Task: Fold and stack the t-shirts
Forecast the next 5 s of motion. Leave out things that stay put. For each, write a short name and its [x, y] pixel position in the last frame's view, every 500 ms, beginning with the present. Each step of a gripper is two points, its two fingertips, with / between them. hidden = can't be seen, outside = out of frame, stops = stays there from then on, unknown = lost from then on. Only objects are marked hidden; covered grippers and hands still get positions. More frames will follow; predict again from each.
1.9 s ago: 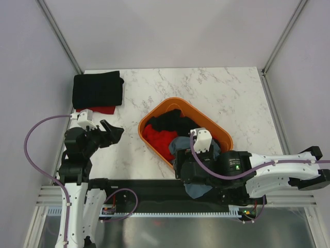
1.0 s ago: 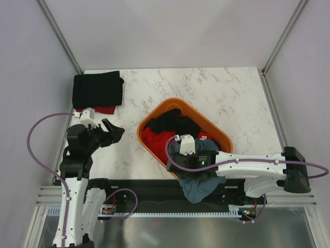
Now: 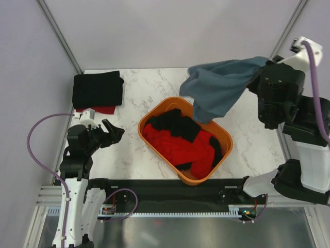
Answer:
blue-gray t-shirt: [219, 85] [258, 138] [273, 160] stops
orange laundry basket: [185, 141] [185, 141] [185, 141] [163, 129] [128, 133] [104, 130] [79, 128] [66, 131] [65, 134] stops
crumpled red t-shirt: [181, 149] [181, 149] [181, 149] [158, 135] [127, 138] [104, 135] [73, 130] [63, 132] [67, 136] stops
crumpled black t-shirt: [180, 129] [180, 129] [180, 129] [168, 119] [135, 121] [112, 117] [91, 115] [81, 117] [80, 119] stops
robot's left gripper: [111, 133]/[123, 130] [112, 134]/[124, 130] [113, 134]/[125, 130] [106, 123]/[118, 121] [96, 126]/[108, 125] [95, 130]/[106, 129] [90, 134]/[102, 134] [87, 139]/[99, 139] [82, 140]/[94, 139] [122, 128]/[131, 122] [129, 145]/[140, 141]
robot's right gripper: [258, 69]/[258, 69] [229, 100]/[253, 104] [205, 117]/[223, 118] [188, 129]/[189, 129] [147, 132]/[149, 132] [130, 126]/[132, 126] [107, 136]/[109, 136] [85, 134]/[98, 139] [89, 120]/[106, 121] [243, 106]/[259, 119] [247, 135]/[262, 147]

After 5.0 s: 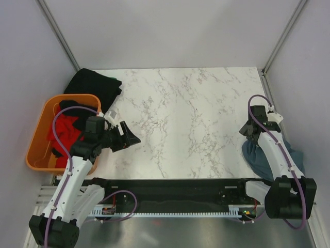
blue-gray t-shirt: [273, 160] [261, 157] [165, 121] [177, 136] stops
robot's left gripper: [129, 145]/[140, 140] [129, 142]/[139, 139] [128, 142]/[138, 138] [127, 141]/[138, 138] [123, 140]/[135, 136] [117, 140]/[129, 135] stops
robot's right gripper: [247, 135]/[262, 147] [222, 137]/[222, 137] [201, 117]/[201, 117] [206, 137]/[222, 142] [145, 149]/[162, 145] [149, 147]/[158, 143] [152, 149]/[159, 146] [168, 141]/[168, 141] [202, 164]/[215, 164] [186, 164]/[198, 162] [192, 164]/[202, 163]

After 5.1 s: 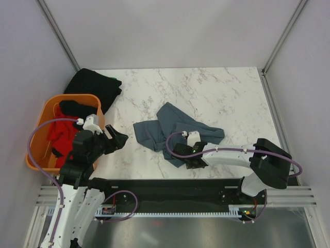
blue-gray t-shirt: [176, 135] [176, 135] [174, 132] [182, 132] [189, 134] [189, 135] [188, 133] [193, 115] [157, 129] [173, 130] [181, 131]
robot's left gripper: [115, 140]/[127, 136] [115, 140]/[127, 136] [115, 140]/[127, 136] [130, 144]/[141, 138] [141, 140]/[152, 136] [148, 131]/[152, 130] [145, 122]/[145, 122] [102, 78]/[102, 78] [53, 74]/[53, 74] [36, 78]/[36, 78] [124, 25]/[124, 25]
robot's right gripper: [192, 164]/[202, 162] [195, 160]/[195, 160] [192, 129]/[192, 129] [222, 132]/[222, 132] [222, 140]/[222, 140] [222, 143]/[222, 143] [225, 137]/[225, 137] [276, 96]/[276, 96] [284, 94]/[284, 94] outside [260, 70]/[260, 70]

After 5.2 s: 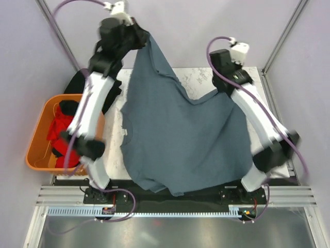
blue-gray t-shirt: [183, 132] [188, 136] [191, 133] [189, 129] [187, 120] [186, 117] stops
robot's left gripper: [147, 33]/[148, 33] [136, 101]/[149, 96] [141, 111]/[154, 107] [148, 116]/[159, 111] [144, 94]/[154, 88] [136, 101]/[149, 95] [139, 167]/[151, 165] [140, 180]/[152, 177] [148, 178]/[148, 178] stops
robot's right gripper: [234, 73]/[237, 74] [226, 94]/[243, 99] [215, 113]/[231, 118] [209, 112]/[224, 117] [204, 97]/[217, 102] [214, 105]/[229, 112] [236, 139]/[248, 153] [237, 140]/[247, 155] [241, 139]/[251, 154] [250, 141]/[258, 156] [248, 142]/[249, 143]

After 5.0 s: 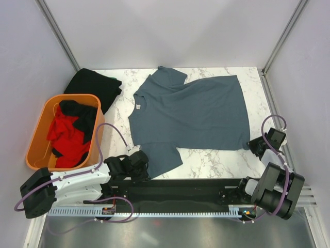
blue-gray t-shirt: [186, 117] [186, 118] [186, 119] [186, 113] [187, 109] stops
robot's left gripper: [149, 178]/[149, 178] [148, 164]/[148, 164] [136, 147]/[136, 147] [135, 119]/[135, 119] [137, 98]/[137, 98] [138, 87]/[148, 85] [127, 128]/[138, 124] [126, 139]/[136, 135] [126, 139]/[135, 134] [129, 133]/[132, 131] [131, 132]/[131, 132]
robot's right gripper: [248, 143]/[248, 144] [248, 145]/[248, 145] [250, 146]/[250, 146] [251, 138]/[251, 138] [248, 125]/[248, 125] [243, 113]/[252, 126] [242, 134]/[250, 145] [243, 137]/[249, 146] [244, 132]/[248, 138] [245, 135]/[247, 137] [246, 135]/[247, 138]

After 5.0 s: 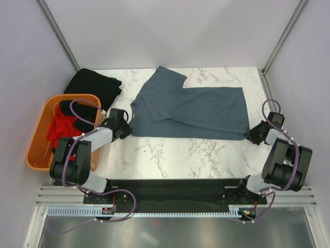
blue-gray t-shirt: [187, 109] [187, 110] [191, 101] [189, 110] [184, 128] stops
robot's left gripper: [131, 132]/[131, 132] [131, 131]/[131, 131] [129, 103]/[129, 103] [125, 141]/[125, 141] [125, 146]/[126, 146] [117, 131]/[128, 122] [135, 89]/[147, 85] [147, 83]/[155, 80] [154, 85]/[154, 85] stops
robot's right gripper: [245, 135]/[247, 138] [247, 138]/[247, 138] [253, 116]/[253, 116] [244, 145]/[244, 145] [248, 150]/[248, 150] [253, 119]/[263, 135] [228, 124]/[240, 135] [225, 124]/[237, 134] [229, 115]/[242, 124] [234, 97]/[246, 105] [234, 101]/[241, 104]

